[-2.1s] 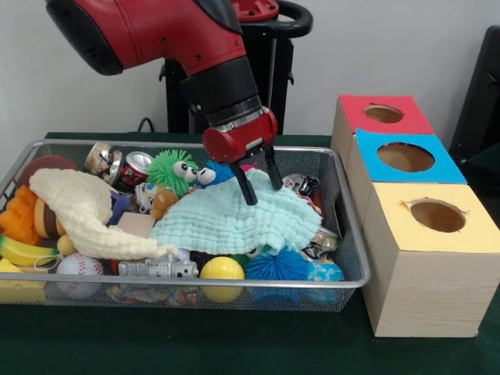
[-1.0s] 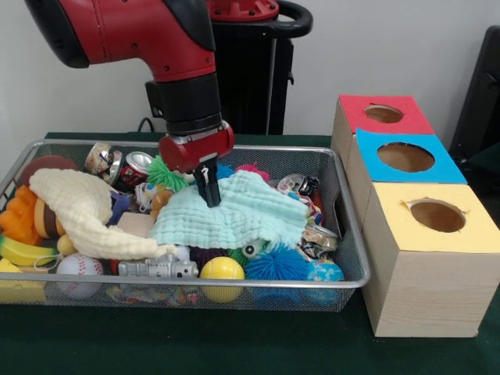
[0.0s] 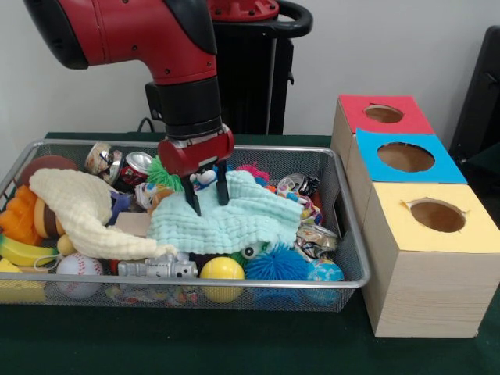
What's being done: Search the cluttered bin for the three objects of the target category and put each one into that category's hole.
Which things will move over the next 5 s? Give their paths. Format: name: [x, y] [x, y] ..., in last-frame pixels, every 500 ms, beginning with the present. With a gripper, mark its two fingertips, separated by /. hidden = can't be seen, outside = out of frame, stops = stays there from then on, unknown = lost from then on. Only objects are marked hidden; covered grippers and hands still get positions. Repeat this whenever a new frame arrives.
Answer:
mint green cloth: [226, 216] [226, 218] [226, 218] [225, 218] [207, 214] [202, 216] [202, 216] [202, 216] [202, 216] [202, 217] [208, 218]
gripper: [221, 205]/[201, 216] [223, 207]/[203, 218] [211, 213]/[211, 213] [210, 213]/[210, 213] [183, 196]/[183, 196] [137, 169]/[137, 169] [136, 159]/[136, 159] [172, 178]/[172, 178] [208, 185]/[185, 197] [206, 185]/[183, 197] [213, 199]/[193, 211]

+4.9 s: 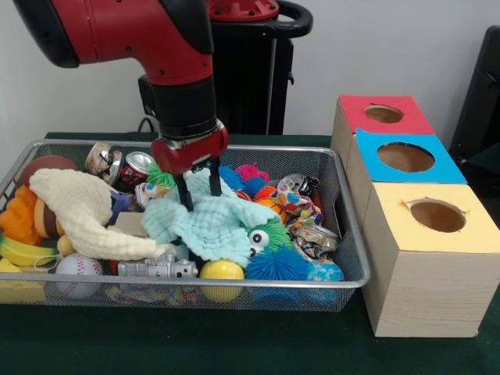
mint green cloth: [206, 218] [210, 218] [203, 216] [163, 208] [110, 191] [101, 187] [95, 182] [90, 180] [88, 179] [90, 177] [98, 157]
pale yellow cloth: [87, 216] [87, 216] [87, 216] [84, 216] [77, 218] [75, 219] stops
gripper: [213, 199]/[193, 211] [205, 213]/[205, 213] [197, 212]/[197, 212] [127, 185]/[127, 185] [65, 160]/[65, 160] [73, 160]/[73, 160] [67, 155]/[67, 155] [58, 152]/[58, 152] [59, 153]/[59, 153] [59, 153]/[59, 153] [80, 126]/[80, 126]

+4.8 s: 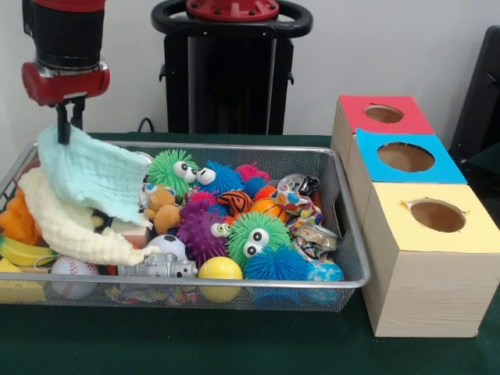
mint green cloth: [93, 173] [105, 132] [123, 127] [141, 124] [160, 117] [188, 108] [216, 99] [231, 102] [237, 105] [244, 117] [240, 135]
gripper: [70, 142]/[70, 142] [95, 95]/[95, 95] [108, 87]/[108, 87] [132, 86]/[132, 86] [149, 75]/[149, 75] [182, 50]/[182, 50] [214, 48]/[214, 48] [228, 50]/[228, 50] [234, 52]/[234, 52] [243, 65]/[243, 65] [238, 87]/[238, 87]

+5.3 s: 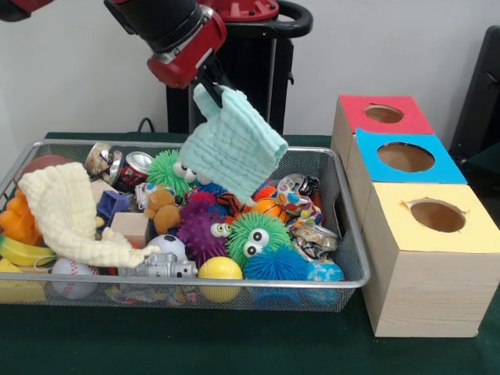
mint green cloth: [233, 145] [216, 162] [213, 174] [214, 177] [216, 177] stops
gripper: [229, 103]/[229, 103] [212, 126]/[212, 126] [213, 144]/[213, 144] [222, 151]/[221, 151] [239, 141]/[220, 160] [228, 146]/[210, 163] [186, 156]/[164, 166] [163, 159]/[139, 160] [165, 207]/[150, 208] [81, 196]/[63, 194] outside

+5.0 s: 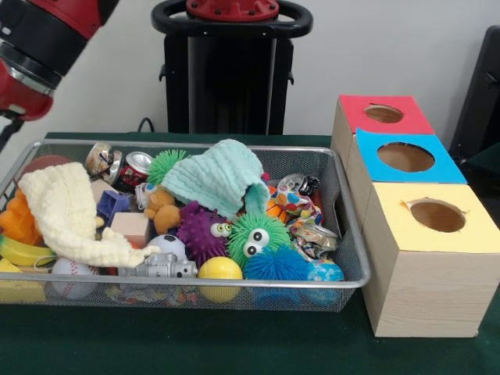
gripper: outside outside outside [17, 154]/outside [49, 169]/[20, 169] [71, 177]/[43, 180] [98, 183]/[73, 188] [102, 192]/[99, 193] [106, 194]/[106, 194] [99, 191]/[99, 191] [81, 188]/[81, 188]

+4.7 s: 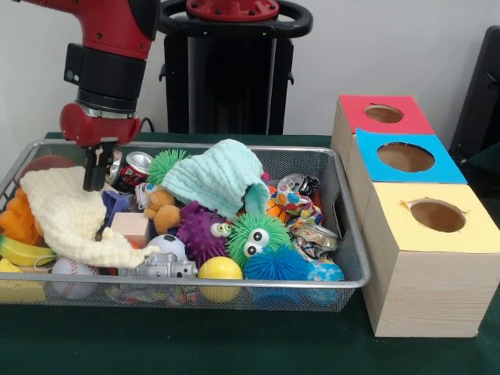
gripper: [92, 190]/[92, 190] [75, 187]/[75, 187] [70, 190]/[70, 190] [84, 195]/[64, 197] [87, 193]/[67, 196] [84, 198]/[65, 201] [74, 209]/[55, 211] [73, 219]/[59, 221] [66, 222]/[66, 222] [61, 227]/[61, 227] [79, 199]/[79, 199]

